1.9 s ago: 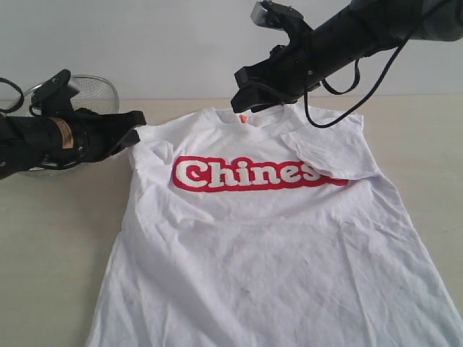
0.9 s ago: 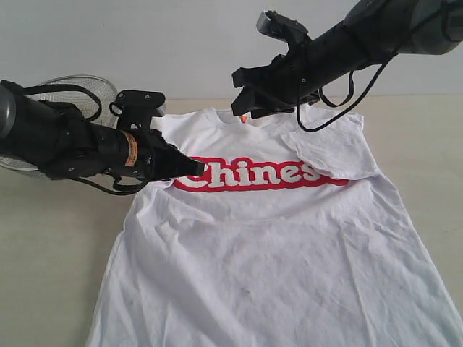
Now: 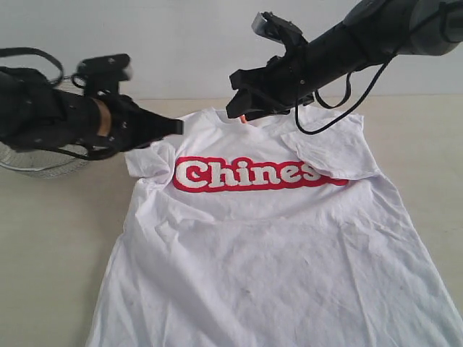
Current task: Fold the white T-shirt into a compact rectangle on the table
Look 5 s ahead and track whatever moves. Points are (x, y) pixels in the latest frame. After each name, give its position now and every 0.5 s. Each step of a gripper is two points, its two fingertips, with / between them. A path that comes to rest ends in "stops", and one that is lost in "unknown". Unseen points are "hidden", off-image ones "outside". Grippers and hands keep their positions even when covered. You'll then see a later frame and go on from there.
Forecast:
robot's left gripper: (157, 133)/(160, 133) (68, 109)/(71, 108) (55, 122)/(58, 122) (57, 124)/(60, 124) (62, 126)/(64, 126) (64, 124)/(67, 124) (64, 124)/(67, 124) (65, 125)/(67, 124) (65, 125)/(67, 124) (65, 125)/(67, 124) (66, 129)/(69, 129)
robot's right gripper: (226, 111)/(243, 114) (164, 117)/(201, 98) (127, 138)/(168, 123) (101, 145)/(141, 127) (112, 160)/(150, 146) (122, 153)/(142, 146) (130, 139)/(130, 139) (155, 121)/(156, 121) (154, 127)/(154, 127) (156, 143)/(156, 143) (162, 140)/(162, 140)

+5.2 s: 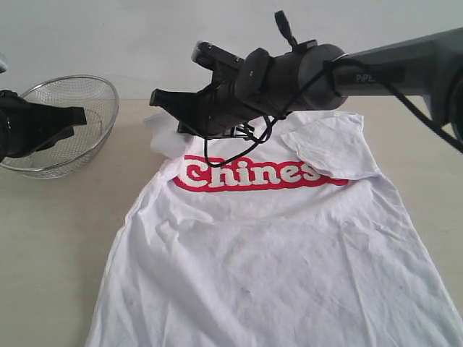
robot's right gripper: (180, 129)/(180, 129) (199, 153)/(199, 153) (181, 158)/(217, 177) (184, 160)/(215, 171) (192, 128)/(224, 130) (174, 95)/(205, 92) (172, 119)/(201, 115) (160, 128)/(189, 121) (162, 134)/(191, 127) (163, 142)/(182, 137) (167, 134)/(167, 134)

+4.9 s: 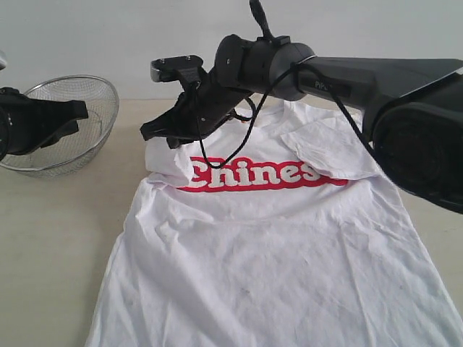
robot's right gripper: (170, 142)/(170, 142) (166, 121)/(166, 121) (157, 131)/(185, 128) (141, 150)/(169, 147) (156, 143)/(156, 143) (151, 112)/(151, 112) (173, 137)/(173, 137) (187, 126)/(187, 126) (202, 156)/(202, 156) (199, 146)/(199, 146) (185, 157)/(224, 168)

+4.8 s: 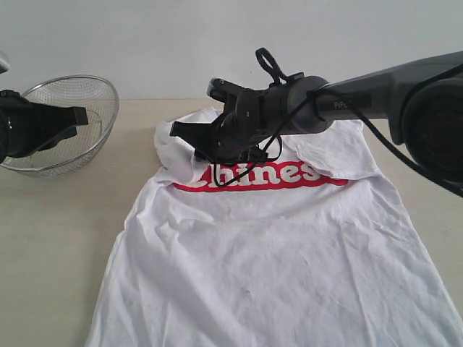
robot's left gripper: (70, 128)/(72, 128) (70, 132)/(73, 131) (101, 146)/(103, 146) (109, 151)/(112, 151) (106, 151)/(109, 151) (106, 152)/(109, 151) (106, 152)/(108, 151) (107, 153)/(109, 152) (140, 168)/(142, 167) (164, 174)/(166, 173) (188, 174)/(191, 173)
robot's right gripper: (196, 155)/(209, 160) (223, 148)/(245, 152) (249, 117)/(250, 117) (222, 92)/(222, 92) (189, 139)/(189, 140) (197, 155)/(198, 155) (202, 148)/(202, 148) (217, 132)/(217, 132) (280, 51)/(280, 51) (300, 178)/(301, 178) (304, 221)/(304, 221)

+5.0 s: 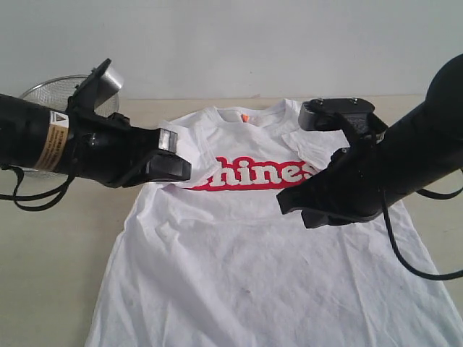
robot's left gripper: (188, 174)/(191, 173) (198, 186)/(200, 185) (186, 193)/(188, 193) (184, 203)/(187, 204) (151, 184)/(155, 185) (220, 248)/(223, 250) (195, 240)/(198, 242) (193, 273)/(196, 275) (216, 257)/(219, 259) (180, 239)/(183, 241) (136, 189)/(139, 190)

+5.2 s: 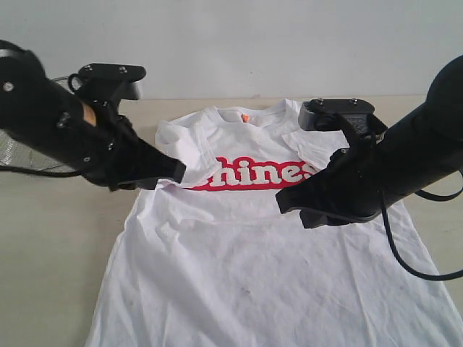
robot's left gripper: (151, 181)/(154, 182) (172, 176)/(174, 176) (174, 196)/(176, 197) (145, 194)/(148, 195) (139, 147)/(142, 147) (158, 106)/(161, 106) (167, 130)/(169, 130) (161, 143)/(163, 143) (141, 130)/(143, 130) (169, 129)/(172, 129) (195, 189)/(198, 189)

